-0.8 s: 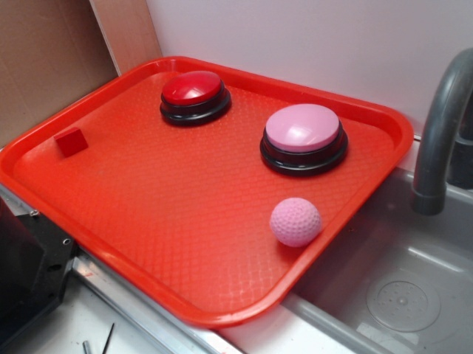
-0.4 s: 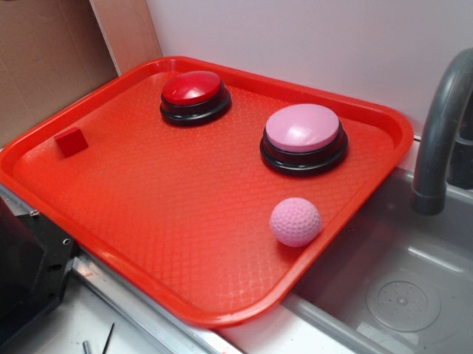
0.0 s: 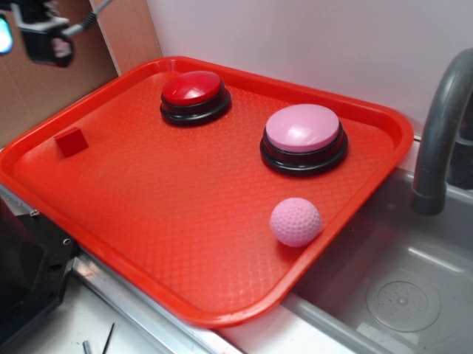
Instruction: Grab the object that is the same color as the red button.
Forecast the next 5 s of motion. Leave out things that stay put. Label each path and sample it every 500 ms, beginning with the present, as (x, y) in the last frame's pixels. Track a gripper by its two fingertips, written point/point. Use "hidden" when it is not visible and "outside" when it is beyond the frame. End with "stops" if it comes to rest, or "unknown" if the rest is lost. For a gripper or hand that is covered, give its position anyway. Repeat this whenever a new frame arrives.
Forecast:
red block: (71, 142) (71, 142) (70, 143) (68, 146) (64, 149) (64, 149) (64, 149) (63, 148) (67, 153) (61, 162) (62, 162)
robot's right gripper: (3, 58)/(54, 68) outside/(50, 84) outside/(50, 110) (45, 146)/(91, 124) (42, 151)/(89, 129) (28, 130)/(79, 113) (31, 132)/(79, 127) (62, 136)/(107, 134) (62, 147)/(110, 146) (30, 154)/(73, 154) (42, 160)/(91, 159)

